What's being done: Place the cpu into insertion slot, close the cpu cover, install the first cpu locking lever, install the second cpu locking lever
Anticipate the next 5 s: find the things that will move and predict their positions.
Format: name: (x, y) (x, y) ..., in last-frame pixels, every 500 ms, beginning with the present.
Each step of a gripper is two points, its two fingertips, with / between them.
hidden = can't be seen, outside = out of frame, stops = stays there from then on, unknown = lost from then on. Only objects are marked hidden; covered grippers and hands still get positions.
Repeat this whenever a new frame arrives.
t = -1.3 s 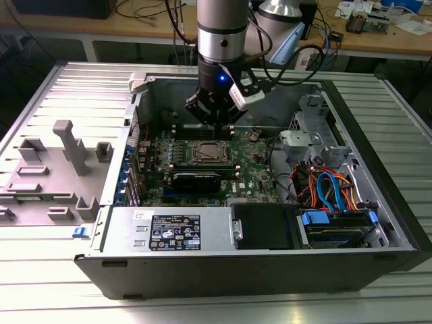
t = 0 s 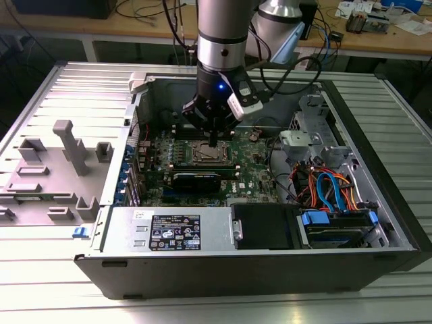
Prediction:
gripper: (213, 144)/(212, 144) (212, 148)/(212, 148) (209, 149)/(209, 149) (207, 151)/(207, 151) (205, 152)/(205, 152) (201, 154)/(201, 154) (199, 157)/(199, 157) (199, 157)/(198, 157) (198, 158)/(197, 158) stops

